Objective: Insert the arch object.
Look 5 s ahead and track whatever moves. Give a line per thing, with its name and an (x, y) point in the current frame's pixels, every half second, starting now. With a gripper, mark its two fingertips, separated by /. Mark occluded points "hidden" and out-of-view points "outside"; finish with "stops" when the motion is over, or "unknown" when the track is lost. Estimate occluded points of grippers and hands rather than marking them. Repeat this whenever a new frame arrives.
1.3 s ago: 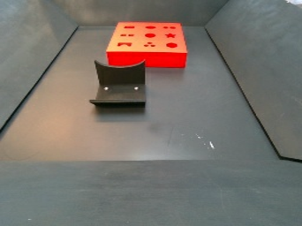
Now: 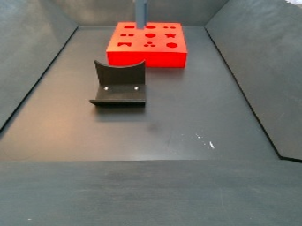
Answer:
blue arch peg: (141, 8) (131, 12) (124, 14) (120, 17) (119, 19) (117, 20) (118, 22) (120, 24) (122, 27) (123, 34) (126, 41)
robot gripper: (146, 3)/(134, 2) (135, 8)/(126, 6) (126, 11)/(121, 8) (120, 14)/(118, 11) (118, 17)/(118, 14) (116, 18)/(117, 15) (117, 21)/(118, 17) (119, 23)/(120, 19) (120, 25)/(121, 21) (122, 32)/(123, 28) (125, 40)/(126, 35)

